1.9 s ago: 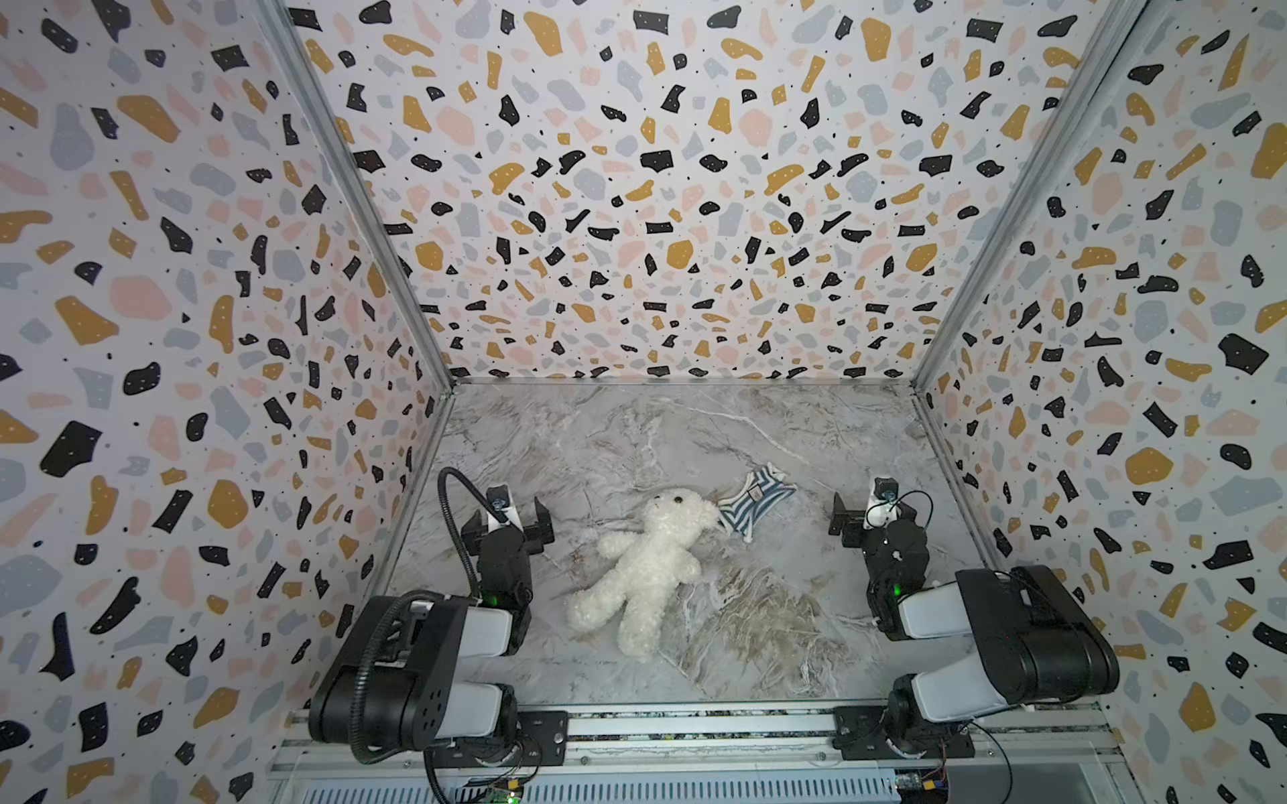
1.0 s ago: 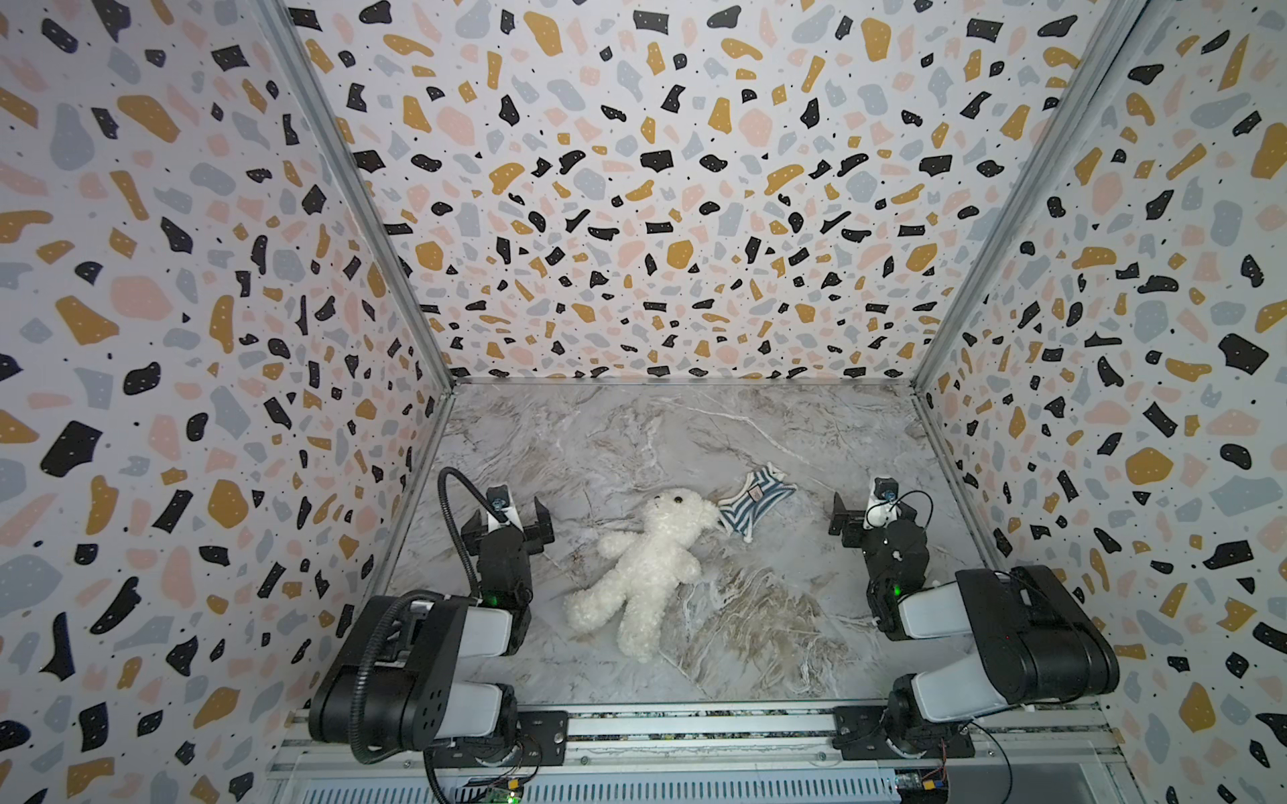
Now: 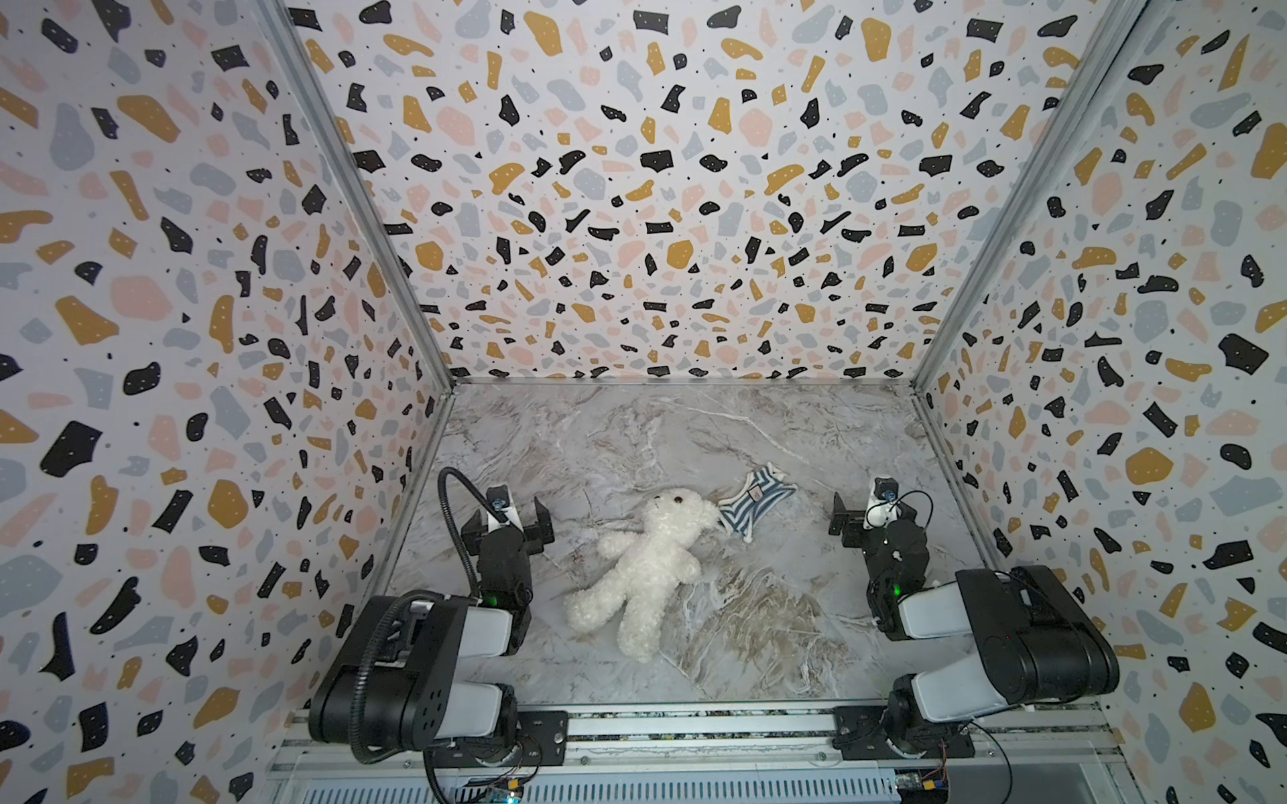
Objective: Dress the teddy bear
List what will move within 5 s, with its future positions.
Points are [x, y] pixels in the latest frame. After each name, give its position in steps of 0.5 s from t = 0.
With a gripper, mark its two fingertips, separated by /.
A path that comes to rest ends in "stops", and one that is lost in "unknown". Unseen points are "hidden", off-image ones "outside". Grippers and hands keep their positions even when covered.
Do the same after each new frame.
blue and white striped shirt: [754, 500] [754, 500] [754, 500] [754, 500] [754, 500] [754, 500] [752, 502] [750, 504] [741, 511] [734, 521] [735, 537]
robot's left gripper: [482, 511]/[534, 501] [482, 511]/[534, 501] [482, 510]/[534, 501] [480, 481]/[534, 471] [507, 483]/[556, 468] [566, 517]/[613, 510] [590, 528]/[636, 525] stops
robot's right gripper: [843, 494]/[893, 497] [843, 494]/[893, 497] [841, 494]/[891, 496] [844, 484]/[895, 487] [826, 476]/[872, 485] [764, 496]/[806, 495] [750, 501]/[789, 498] [737, 513]/[776, 508] [719, 530]/[754, 523] [721, 489]/[755, 485] [726, 504]/[758, 499]

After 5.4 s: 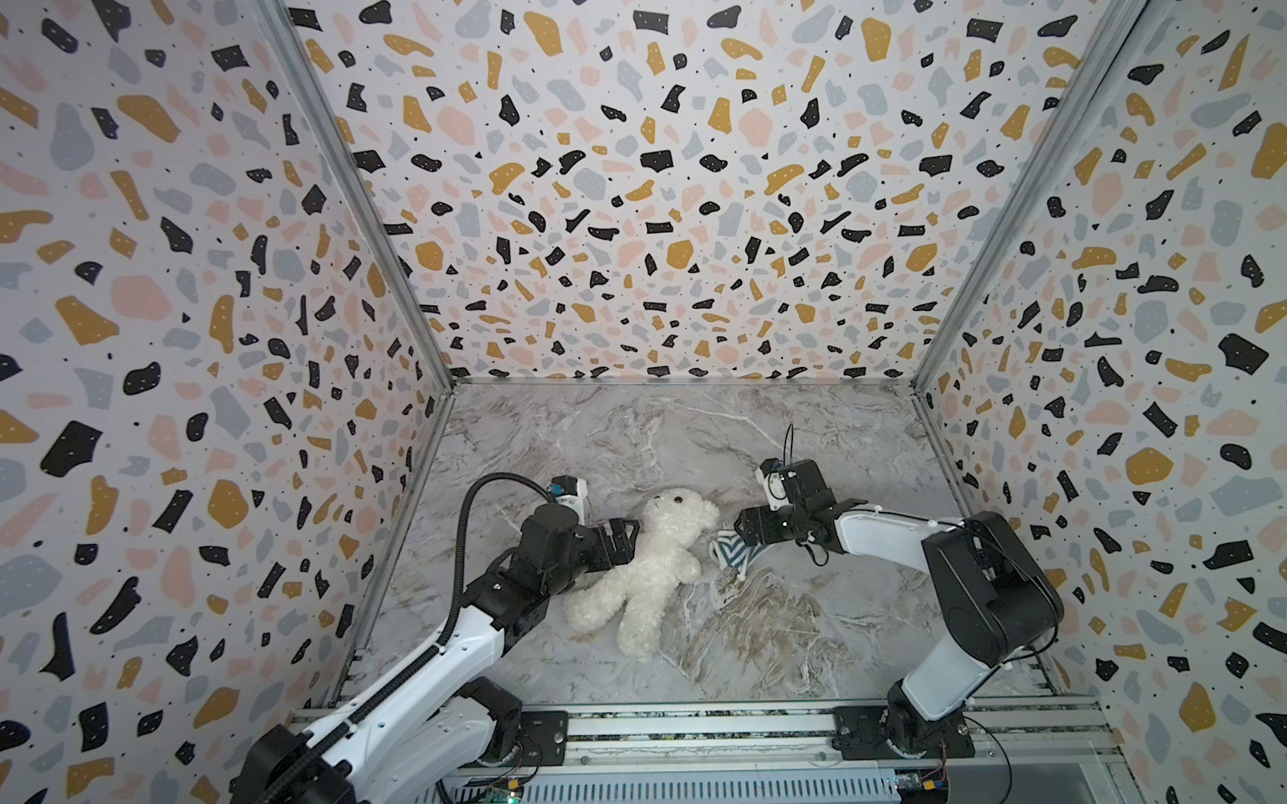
white teddy bear: [647, 565] [647, 565] [647, 565] [647, 565] [647, 565] [647, 565] [649, 565] [658, 565] [650, 559] [633, 551] [620, 548]
robot's left gripper: [593, 532]/[638, 526] [605, 541]/[650, 538] [614, 545]/[659, 545] [614, 545]/[659, 547] [616, 547]/[660, 550] [619, 551]/[665, 555] [621, 562]/[668, 567] [640, 571]/[665, 575] [643, 566]/[649, 568] [619, 561]/[625, 561] [613, 559]/[619, 559]
robot's right gripper: [737, 523]/[775, 520] [748, 528]/[788, 526] [759, 544]/[801, 543] [757, 559]/[798, 559] [744, 569]/[784, 569] [751, 540]/[792, 539] [755, 528]/[796, 523] [746, 530]/[784, 521] [725, 545]/[759, 531] [707, 546]/[734, 530] [715, 547]/[726, 541]

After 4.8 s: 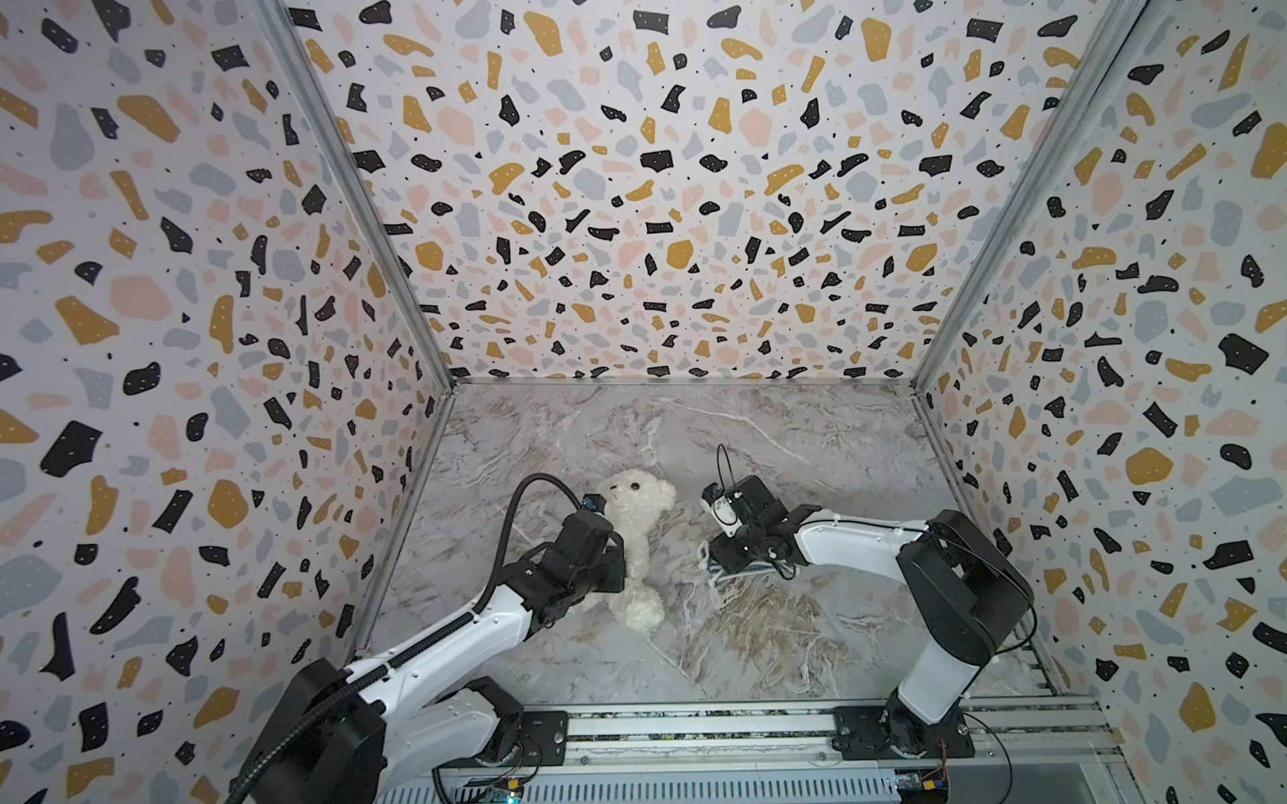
white teddy bear: [621, 547] [619, 549] [625, 558] [650, 581] [664, 597] [664, 599] [665, 600] [676, 610] [686, 618] stops
blue and white striped shirt: [746, 561] [748, 555] [758, 530] [759, 526] [752, 525] [750, 524] [747, 523] [742, 527] [731, 533] [715, 540] [701, 543]
robot's left gripper: [614, 559]/[620, 559] [612, 559]/[618, 559] [616, 568]/[622, 568] [642, 589]/[647, 591] [654, 604]/[659, 606] [653, 605]/[658, 608] [652, 604]/[657, 607] [657, 610]/[662, 613] [676, 624]/[681, 628] [680, 623]/[685, 628] [671, 618]/[675, 621]
robot's right gripper: [710, 551]/[729, 539] [722, 538]/[724, 537] [740, 502]/[750, 501] [750, 505]/[772, 500] [754, 539]/[770, 533] [761, 539]/[769, 536] [762, 529]/[762, 529] [760, 531]/[760, 531] [753, 532]/[753, 532] [736, 546]/[736, 546] [731, 553]/[731, 553]

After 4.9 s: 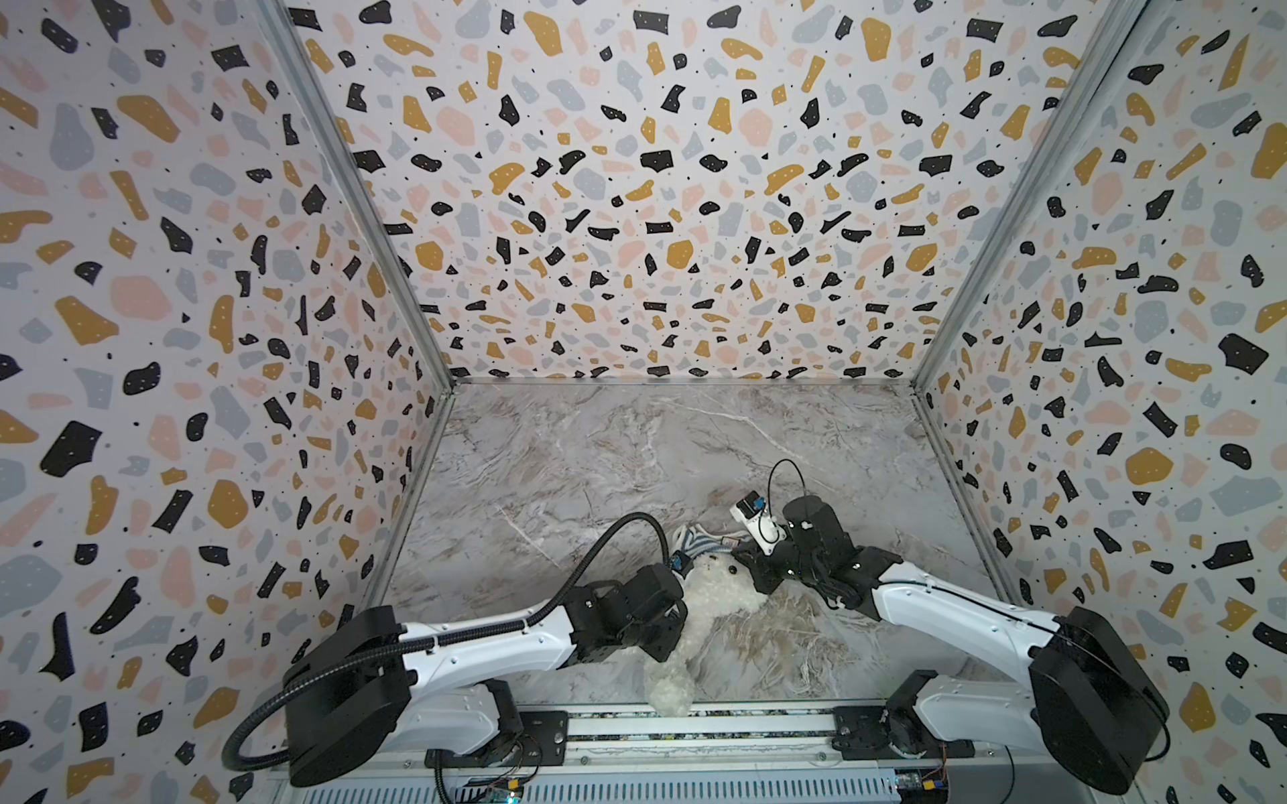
white teddy bear: [688, 621] [678, 611] [672, 607] [662, 605] [646, 586] [633, 555] [629, 547] [643, 553] [650, 557] stops
blue and white striped shirt: [702, 545] [696, 535] [692, 529] [683, 525] [669, 502] [655, 468] [656, 456] [686, 464] [696, 470] stops
robot's left gripper: [672, 619]/[677, 622] [661, 610]/[666, 613] [654, 605]/[659, 607] [649, 599]/[654, 601] [637, 578]/[642, 580] [626, 547]/[632, 550] [620, 544]/[626, 547] [638, 548]/[644, 552] stops
robot's right gripper: [732, 552]/[732, 552] [731, 553]/[731, 553] [727, 552]/[727, 552] [710, 556]/[710, 556] [690, 543]/[691, 542] [676, 528]/[679, 523] [727, 419]/[746, 405] [708, 406]/[721, 396] [715, 449]/[724, 434] [724, 447]/[734, 432] [704, 455]/[712, 441]

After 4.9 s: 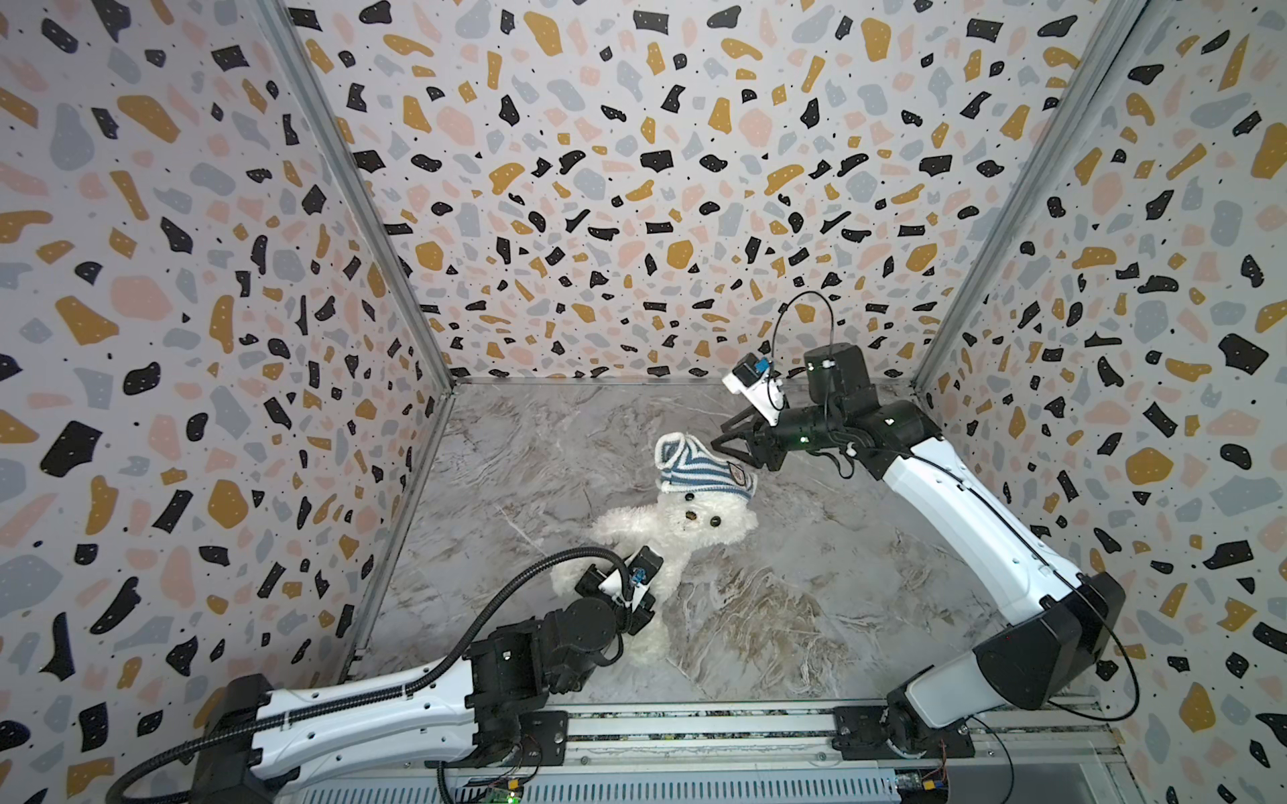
blue and white striped shirt: [702, 468] [706, 474] [703, 486] [702, 497] [702, 503] [700, 494] [700, 503] stops
robot's right gripper: [712, 445]/[722, 431] [705, 469]/[712, 453] [713, 479]/[720, 461] [712, 503]/[718, 481] [718, 513]/[725, 492] [708, 489]/[717, 475] [702, 512]/[710, 499] [706, 520]/[711, 511] [710, 510]/[714, 504] [696, 529]/[701, 520] [698, 514]/[702, 508]

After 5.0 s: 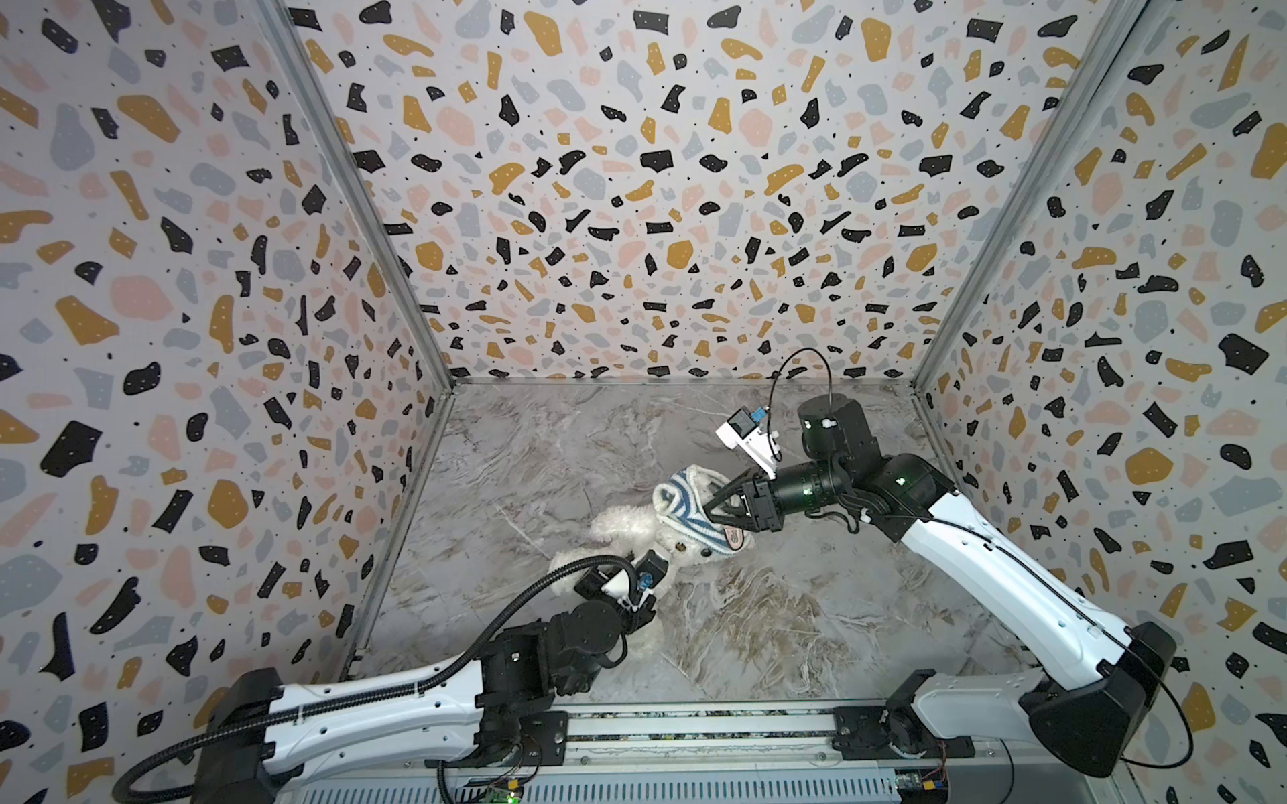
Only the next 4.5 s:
white teddy bear: [647, 549] [654, 551] [682, 523] [694, 505] [695, 490] [700, 484] [704, 486] [706, 488] [703, 490] [699, 499]
blue and white striped shirt: [696, 511] [702, 517] [731, 502] [739, 496] [734, 492] [736, 488] [740, 491] [741, 492] [736, 498] [734, 511]
robot's left gripper: [643, 546]/[649, 550] [643, 547]/[649, 551] [640, 547]/[683, 572] [691, 545]/[705, 549] [723, 538]/[731, 538] [725, 533]/[730, 532] [732, 543]/[741, 543] [736, 542]/[743, 542] [735, 542]/[735, 542] [728, 563]/[728, 563]
robot's right gripper: [698, 514]/[702, 508] [702, 521]/[703, 521] [743, 502]/[744, 502] [746, 497]/[747, 497] [735, 492]/[736, 492] [731, 488]/[732, 488] [737, 493]/[738, 493] [736, 496]/[737, 496] [736, 495]/[737, 495] [733, 512]/[733, 512]

